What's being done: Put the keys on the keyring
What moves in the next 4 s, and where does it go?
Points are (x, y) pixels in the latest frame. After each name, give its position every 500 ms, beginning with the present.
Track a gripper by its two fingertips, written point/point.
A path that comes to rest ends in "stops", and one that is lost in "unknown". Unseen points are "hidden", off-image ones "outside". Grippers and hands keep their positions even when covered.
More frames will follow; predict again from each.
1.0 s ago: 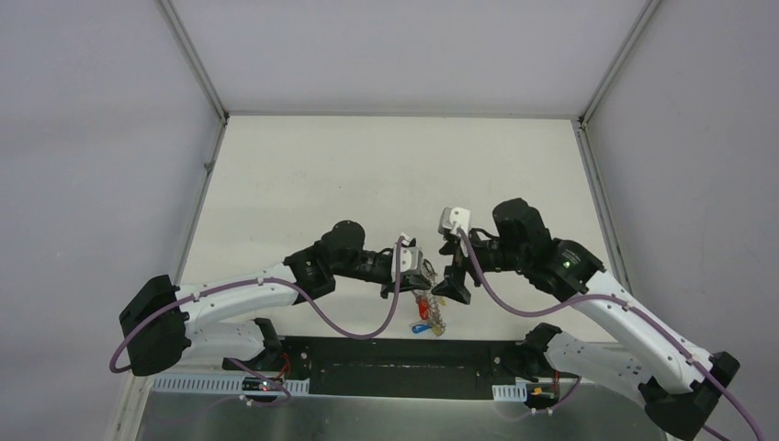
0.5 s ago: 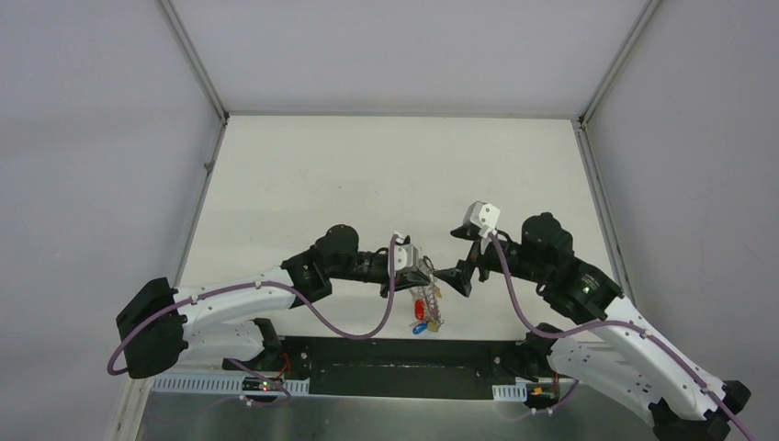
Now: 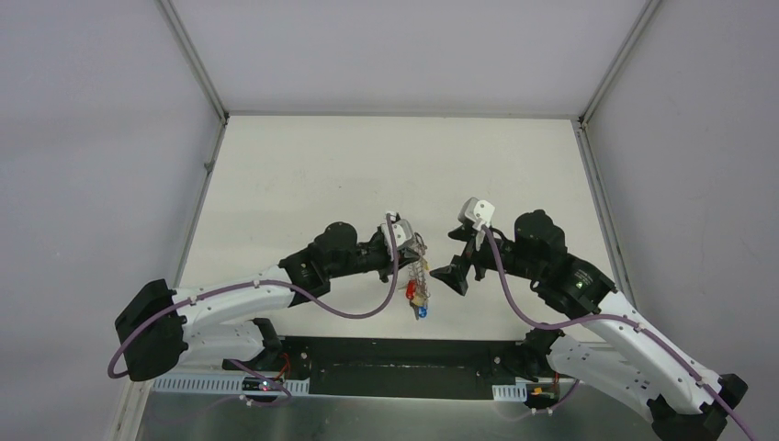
large metal keyring with colored tagged keys: (417, 274) (421, 260) (427, 246) stops
robot's left gripper: (418, 255)/(418, 255) (432, 237)/(432, 237) (426, 201)/(441, 216) (351, 190)/(378, 203) (293, 218)/(326, 223) (279, 226)/(312, 229) (275, 211)/(307, 213) stops
robot's right gripper: (430, 271)/(447, 237) (431, 274)/(449, 241) (433, 273)/(452, 240) (432, 254)/(455, 232) (476, 228)/(505, 230) (504, 225)/(538, 230) (507, 214)/(541, 218) (503, 213)/(536, 217) (509, 208)/(541, 215)

